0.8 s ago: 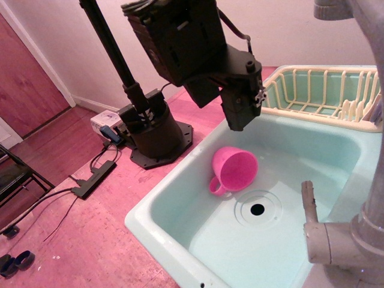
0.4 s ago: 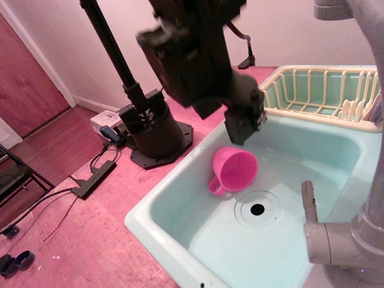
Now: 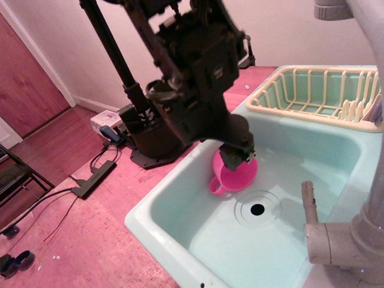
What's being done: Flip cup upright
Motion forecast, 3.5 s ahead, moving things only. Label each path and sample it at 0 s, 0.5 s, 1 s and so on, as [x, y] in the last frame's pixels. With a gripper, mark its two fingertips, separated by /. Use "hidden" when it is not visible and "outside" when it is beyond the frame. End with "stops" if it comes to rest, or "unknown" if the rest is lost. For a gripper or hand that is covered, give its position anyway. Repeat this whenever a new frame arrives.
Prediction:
pink plastic cup: [234, 170] [234, 170] [234, 170] [234, 171] [235, 170] [241, 185] [232, 188] [223, 190]
black robot gripper: [231, 168]/[205, 140] [226, 177]/[204, 150] [224, 185]/[206, 159] [231, 183]/[212, 158] [235, 169]/[217, 145] [244, 182]/[226, 174] [227, 178]/[210, 172] [210, 174]/[193, 169]

